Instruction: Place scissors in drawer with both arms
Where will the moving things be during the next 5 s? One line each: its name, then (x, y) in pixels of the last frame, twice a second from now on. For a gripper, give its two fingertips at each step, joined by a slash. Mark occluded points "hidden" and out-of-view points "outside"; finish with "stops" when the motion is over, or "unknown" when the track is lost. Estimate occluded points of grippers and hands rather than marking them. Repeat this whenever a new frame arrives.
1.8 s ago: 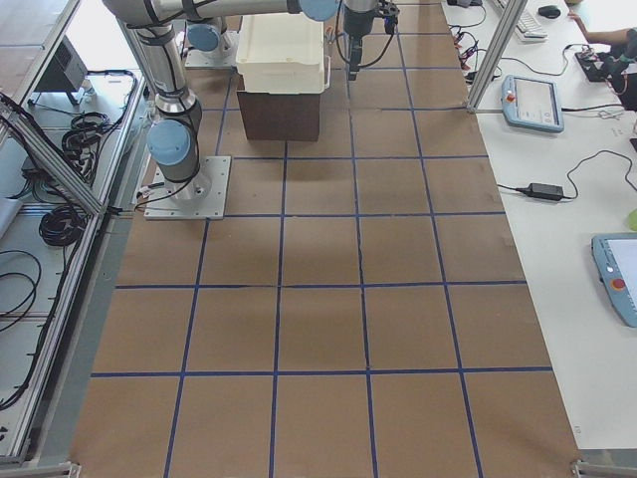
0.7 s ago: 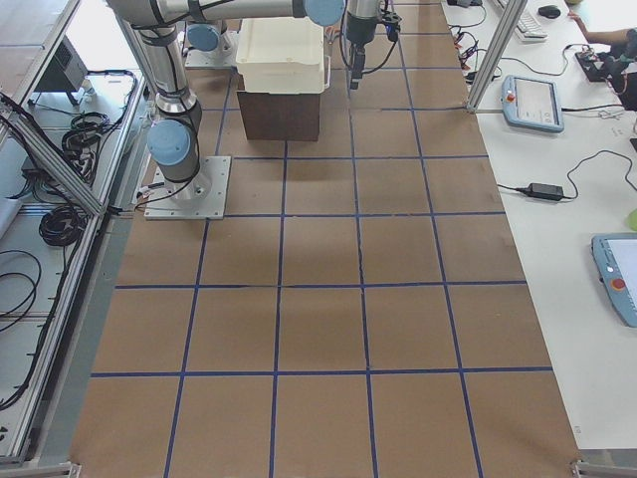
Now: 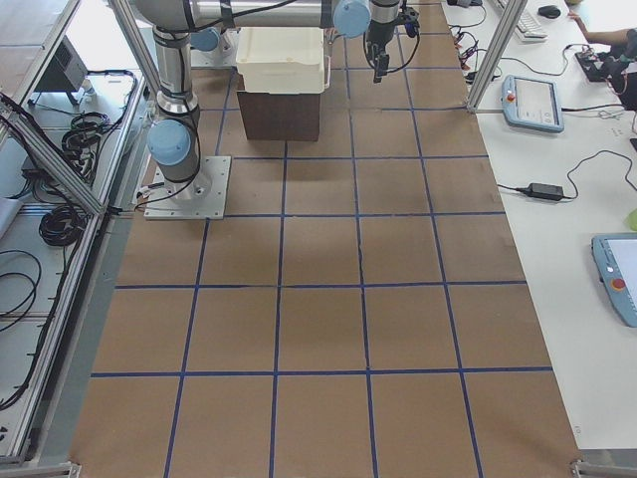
robot's left gripper: outside outside outside/(334, 3) outside/(338, 11) (338, 6)/(342, 19) (339, 15)/(343, 28) (336, 20)/(346, 30) (329, 27)/(344, 35) (329, 31)/(346, 37) (330, 35)/(347, 40) (325, 40)/(341, 45)
robot's right gripper: (371, 61)/(378, 81) (374, 60)/(388, 78) (370, 64)/(390, 78) (364, 63)/(385, 75) (355, 71)/(375, 84) (348, 70)/(368, 83) (339, 69)/(362, 77) (335, 73)/(358, 78) (330, 75)/(353, 82) (327, 75)/(350, 83) (326, 76)/(348, 84)

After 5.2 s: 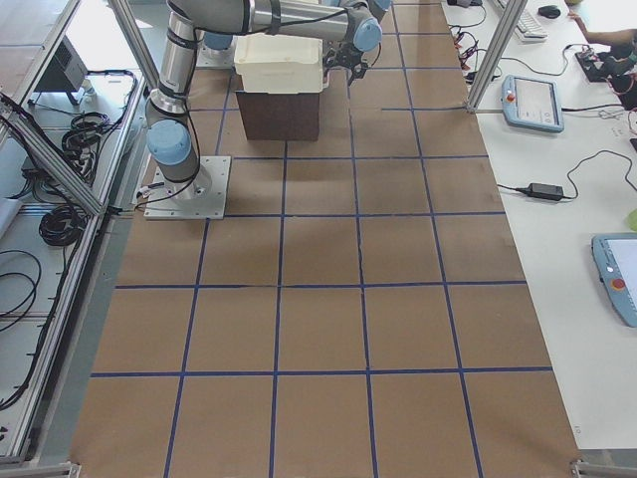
wooden drawer with white handle: (300, 79) (301, 79) (303, 79) (304, 79) (306, 79) (308, 79) (309, 79) (310, 79) (312, 79) (316, 79) (320, 79)
robot's left gripper: (323, 41)/(340, 46) (325, 43)/(337, 46) (330, 44)/(336, 45) (339, 35)/(342, 36) (345, 23)/(348, 24) (351, 10)/(354, 11) outside outside outside stops
robot's right gripper: (325, 77)/(347, 85) (327, 77)/(349, 85) (328, 77)/(350, 85) (328, 77)/(350, 85) (328, 78)/(350, 86) (331, 77)/(353, 85) (336, 77)/(359, 83) (335, 79)/(358, 85) (336, 79)/(358, 86) (341, 80)/(364, 86) (346, 80)/(369, 85)

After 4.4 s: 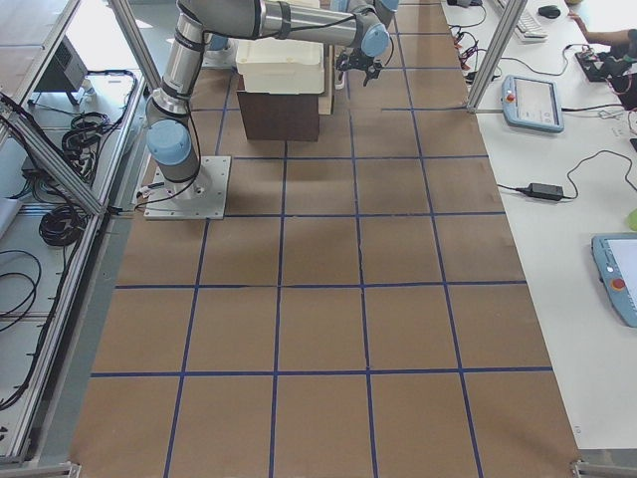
wooden drawer with white handle: (315, 79) (319, 79) (324, 79) (328, 79) (331, 79) (335, 79) (338, 79) stops
robot's right gripper: (340, 80)/(363, 85) (345, 80)/(368, 85) (351, 80)/(374, 84) (353, 80)/(377, 83) (357, 78)/(380, 81) (363, 78)/(386, 80) (365, 78)/(389, 80) (368, 76)/(392, 77) (370, 75)/(394, 76) (371, 67)/(396, 69) (362, 50)/(389, 57)

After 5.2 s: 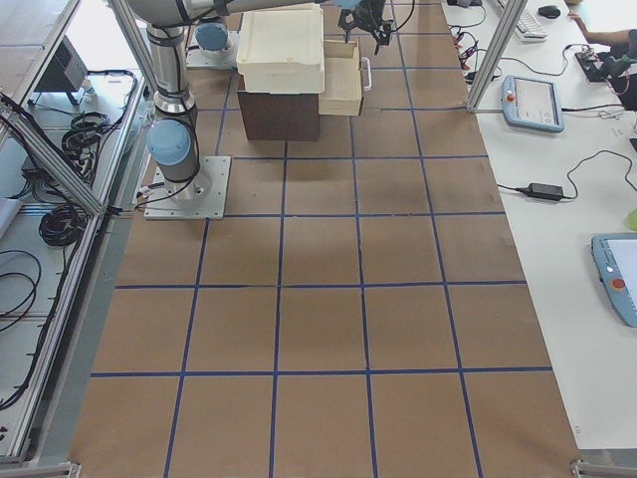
robot's left gripper: outside outside (345, 9)/(349, 9) (345, 20)/(349, 20) (352, 20)/(356, 20) (353, 27)/(358, 27) (349, 37)/(354, 37) (347, 42)/(351, 42) (350, 52)/(354, 52) (348, 60)/(352, 60) (344, 64)/(348, 64)
robot's right gripper: (349, 43)/(376, 53) (336, 40)/(353, 59) (336, 52)/(343, 72) (337, 53)/(342, 74) (341, 53)/(346, 75) (349, 49)/(355, 70) stops

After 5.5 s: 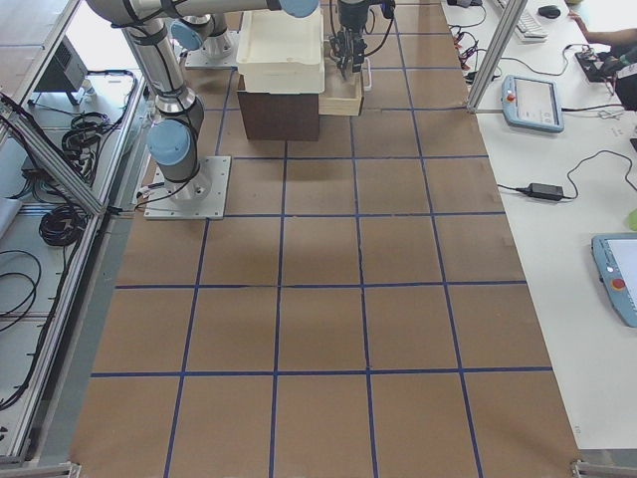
robot's left gripper: (340, 67)/(344, 67) (340, 70)/(344, 70) (341, 74)/(345, 74) (342, 76)/(346, 76) (340, 77)/(344, 77) (340, 78)/(344, 78) (335, 79)/(345, 80) (329, 69)/(352, 72) (331, 57)/(355, 60) (339, 40)/(363, 43) (351, 12)/(370, 18)

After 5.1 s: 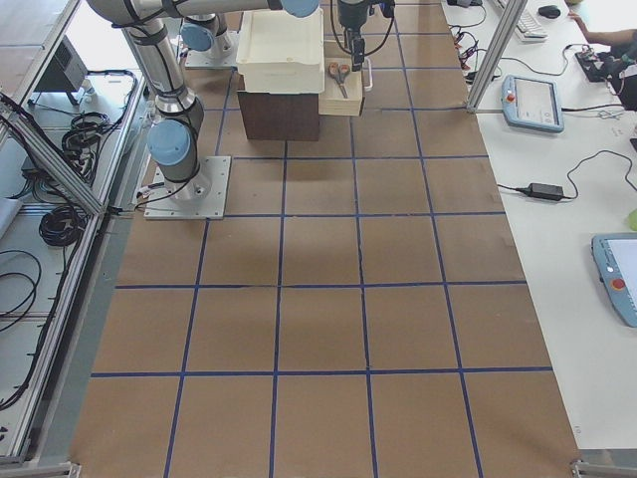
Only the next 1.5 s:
robot's left gripper: (353, 7)/(371, 14) outside outside outside

